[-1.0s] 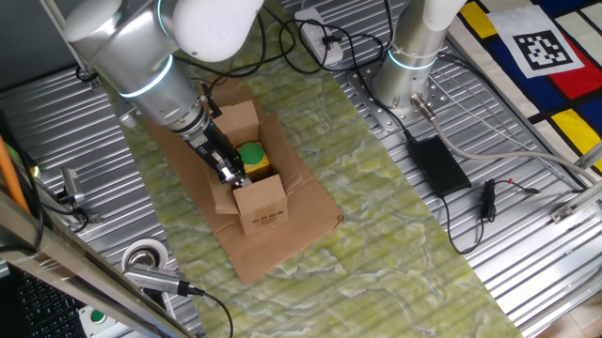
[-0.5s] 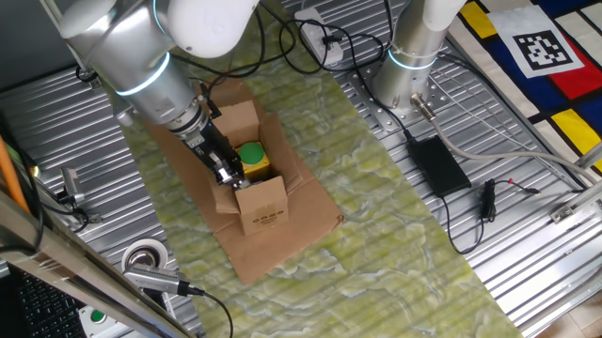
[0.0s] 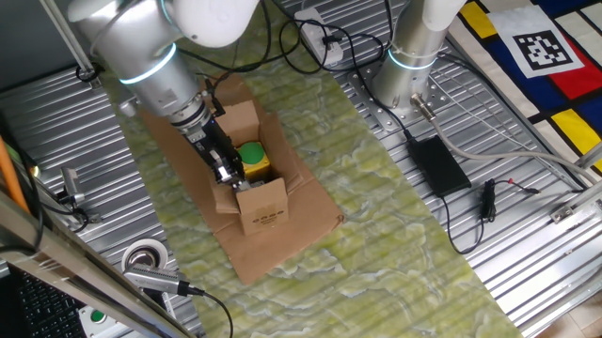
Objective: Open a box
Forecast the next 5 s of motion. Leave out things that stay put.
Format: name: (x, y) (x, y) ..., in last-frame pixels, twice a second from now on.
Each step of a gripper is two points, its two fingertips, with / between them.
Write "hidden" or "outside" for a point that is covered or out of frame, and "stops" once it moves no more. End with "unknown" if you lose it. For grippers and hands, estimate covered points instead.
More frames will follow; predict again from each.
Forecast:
gripper: (247, 188)/(247, 188) (250, 198)/(250, 198) (254, 201)/(254, 201) (258, 206)/(258, 206) (259, 210)/(259, 210) (258, 210)/(258, 210) (257, 211)/(257, 211) (262, 215)/(262, 215) (263, 213)/(263, 213) (263, 210)/(263, 210) (265, 208)/(265, 208)

